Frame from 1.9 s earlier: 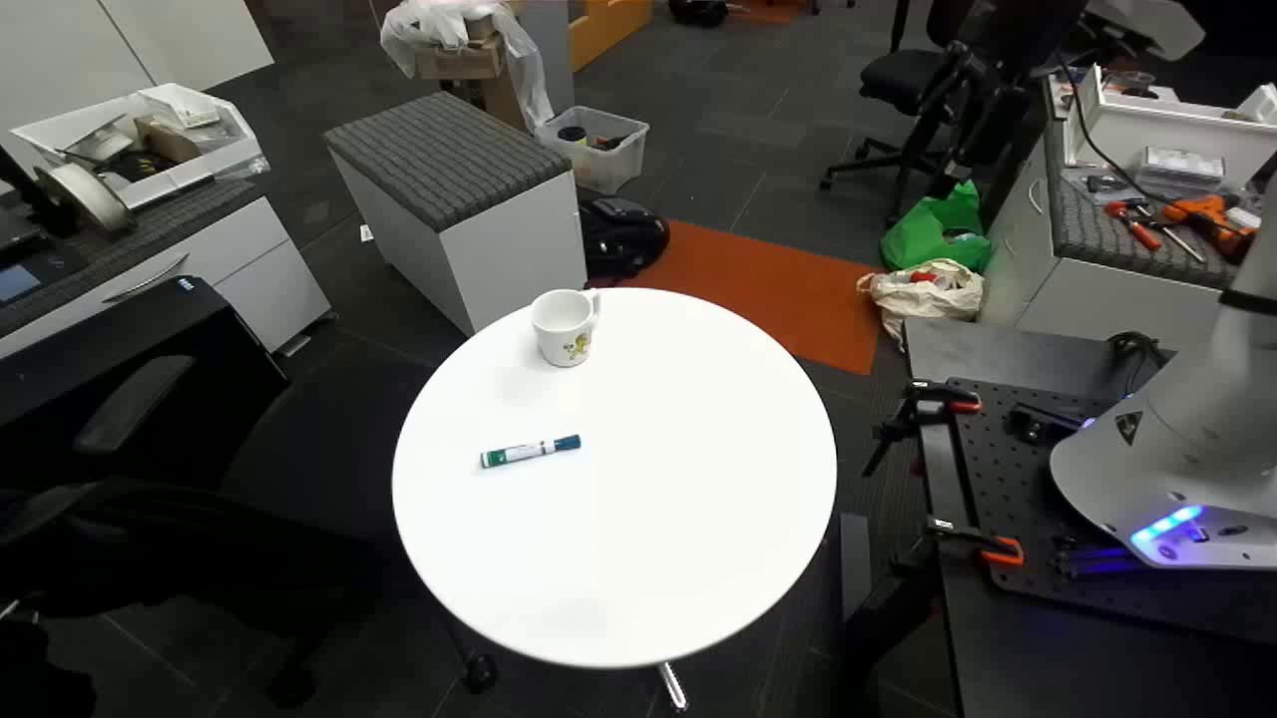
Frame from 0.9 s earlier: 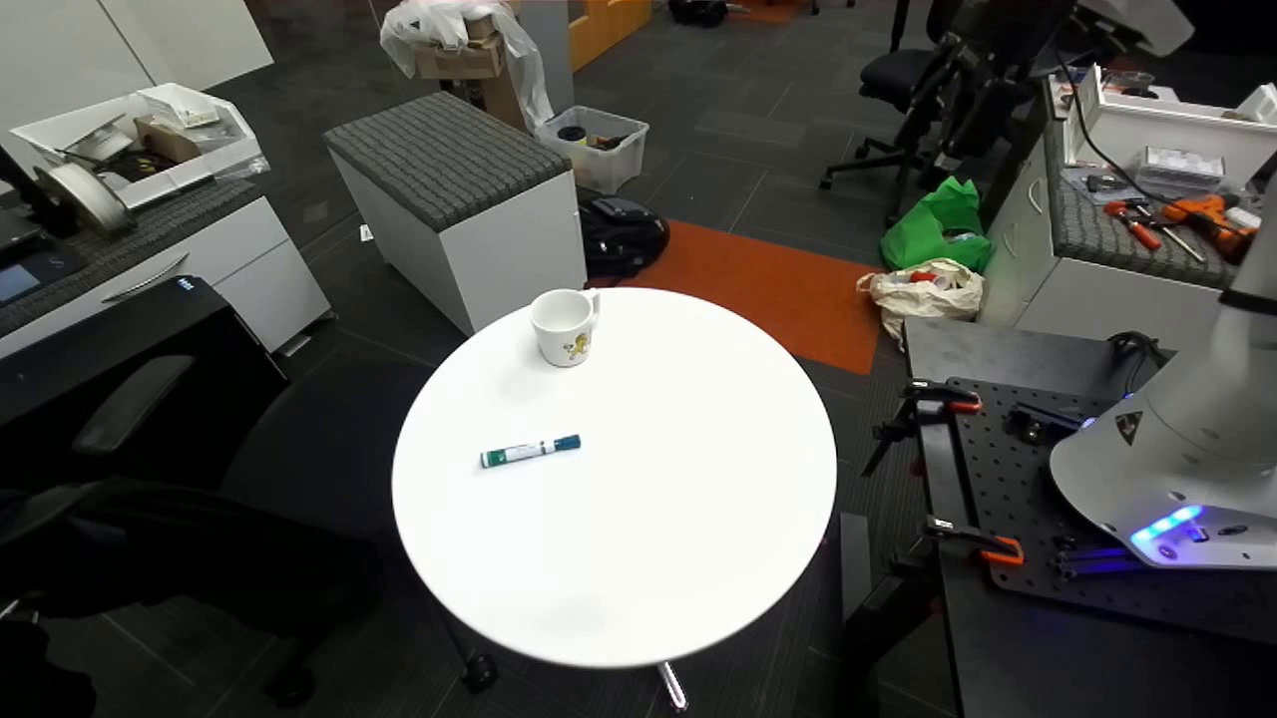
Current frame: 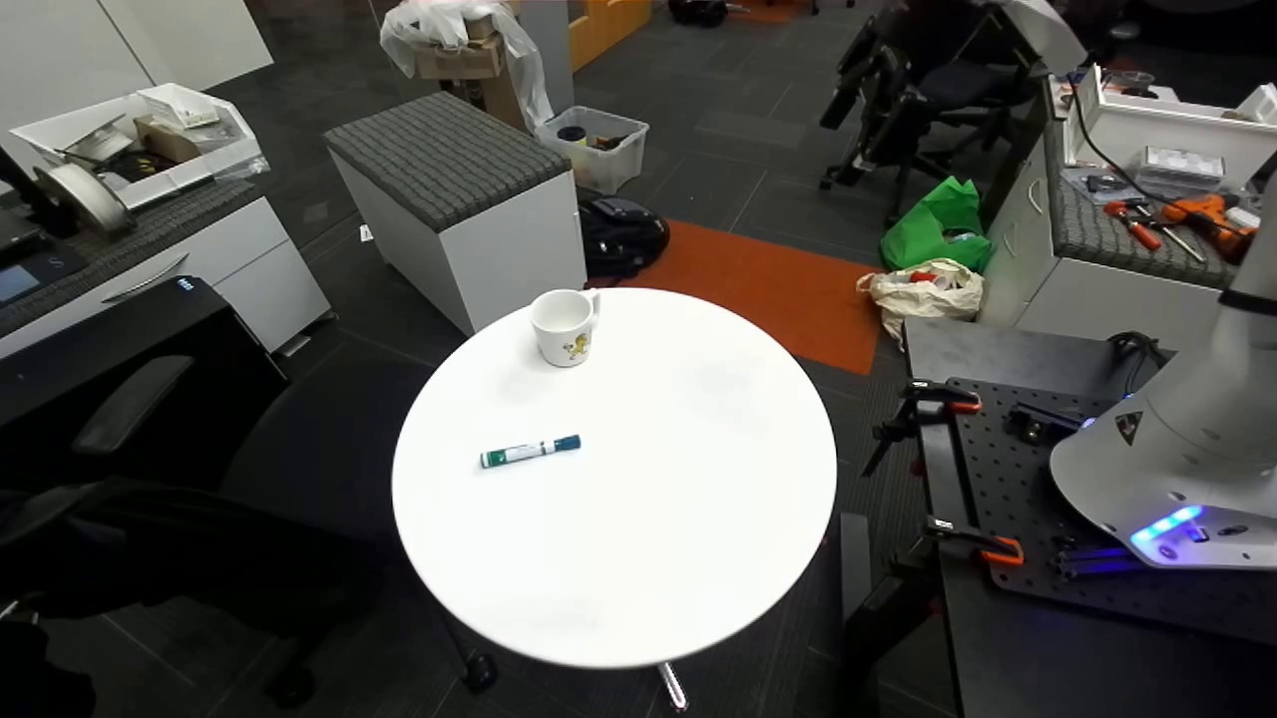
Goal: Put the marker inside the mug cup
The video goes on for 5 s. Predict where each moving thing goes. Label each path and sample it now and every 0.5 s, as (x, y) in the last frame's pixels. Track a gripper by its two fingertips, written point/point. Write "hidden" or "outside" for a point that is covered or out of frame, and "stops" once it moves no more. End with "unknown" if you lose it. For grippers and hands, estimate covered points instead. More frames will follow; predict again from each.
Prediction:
gripper: (825, 126)/(841, 179) (794, 105)/(813, 167) (753, 131)/(778, 196) (706, 181)/(735, 246) (681, 231)/(713, 295) (658, 260)/(694, 322) (656, 266)/(692, 327) (635, 275)/(672, 337) (593, 328)/(635, 388) (565, 354)/(603, 411) (551, 365)/(582, 419)

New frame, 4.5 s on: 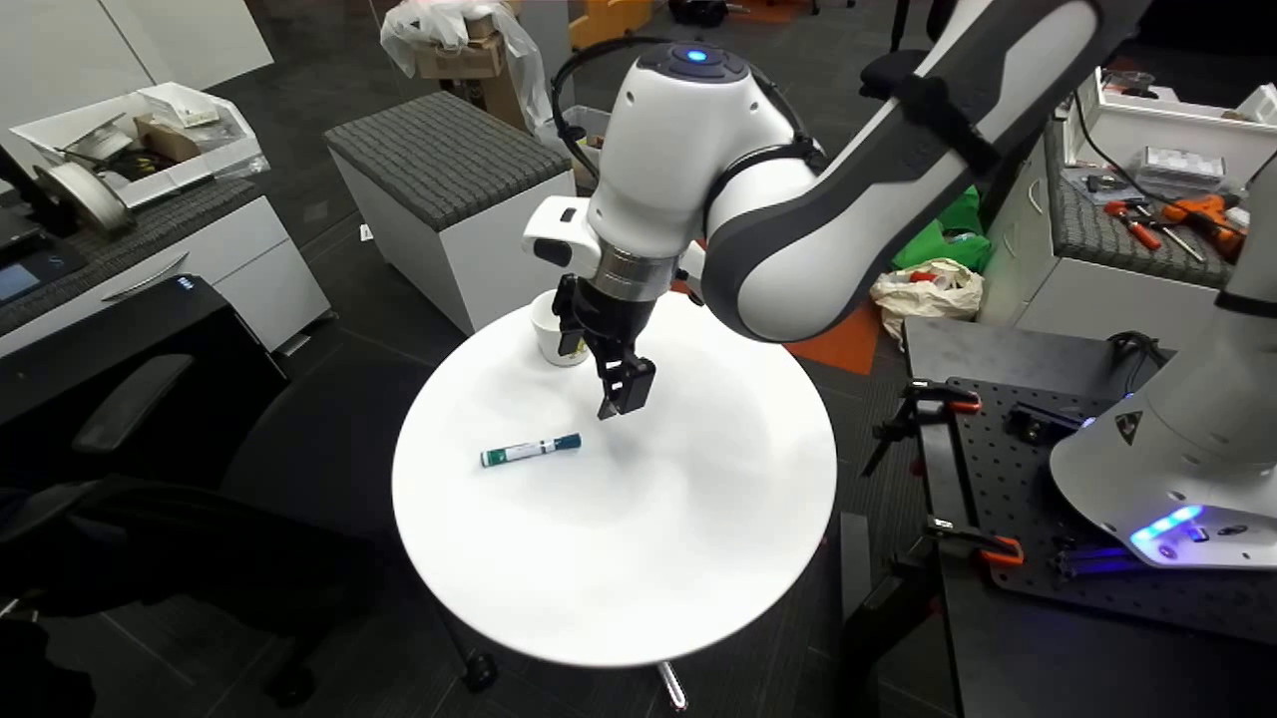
green-capped marker: (531, 451) (531, 451) (531, 451) (531, 451) (531, 451) (531, 451) (524, 444) (514, 434) (501, 409) (504, 341) (526, 291)
gripper: (566, 353)/(604, 411) (552, 364)/(583, 417) (539, 386)/(567, 437) (534, 398)/(561, 446) (535, 411)/(561, 457) (536, 426)/(559, 466) (537, 441)/(546, 456) (536, 442)/(541, 452) (509, 401)/(513, 412) (511, 333)/(515, 344) (532, 284)/(535, 296)

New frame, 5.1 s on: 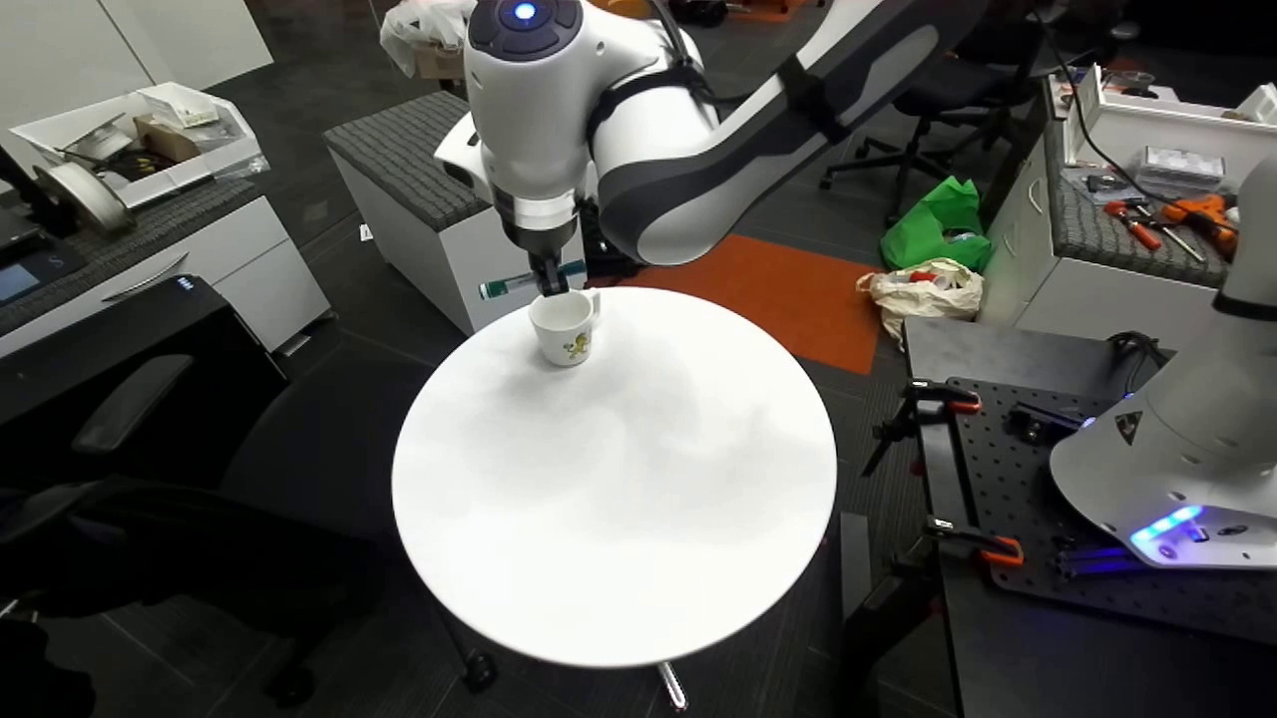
green-capped marker: (533, 279) (561, 270) (590, 261) (613, 253) (613, 254) (613, 255) (602, 250) (590, 253) (582, 265) (581, 273) hidden
gripper: (539, 273)/(543, 286) (578, 244)/(583, 256) (614, 239)/(619, 251) (618, 246)/(623, 258) (623, 257)/(629, 268) (620, 253)/(628, 263) (603, 237)/(611, 246) (585, 243)/(594, 251) (577, 255)/(587, 262) (576, 265)/(585, 272) (572, 277)/(582, 284)

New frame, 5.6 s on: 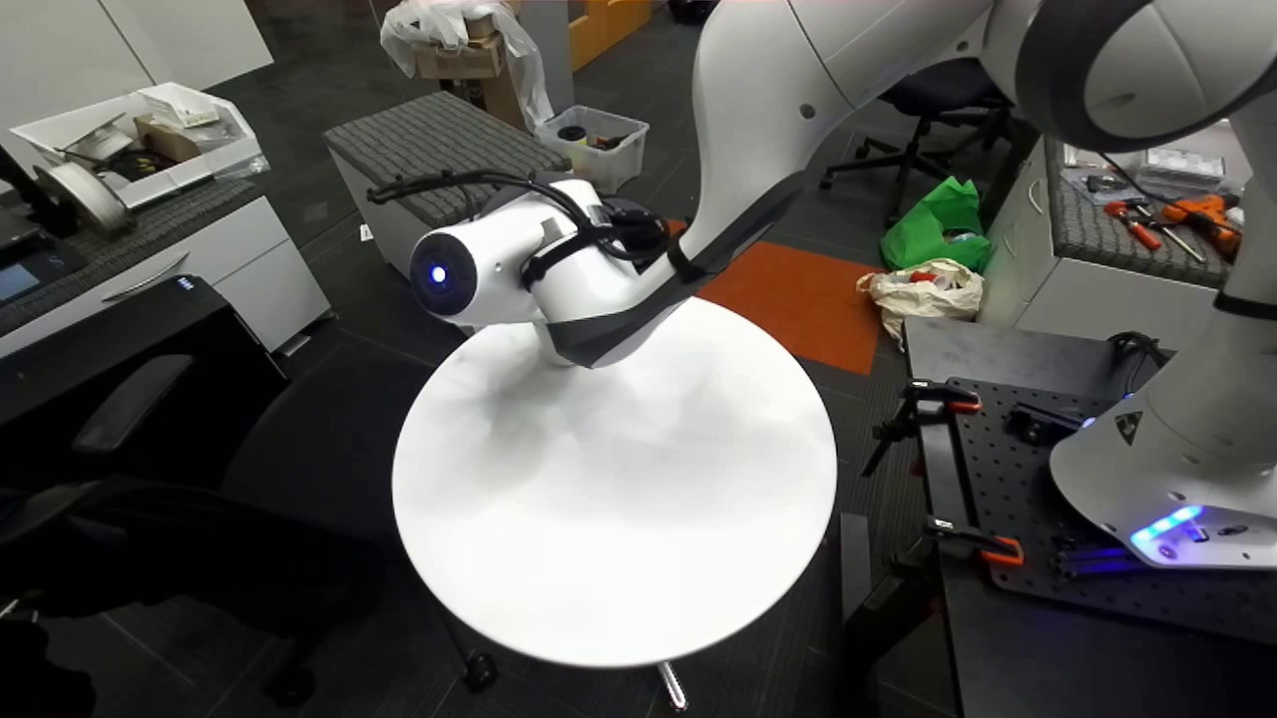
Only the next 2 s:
gripper: (563, 286)/(580, 297) (544, 273)/(587, 303) (532, 247)/(579, 282) (517, 192)/(556, 246) (491, 184)/(518, 252)

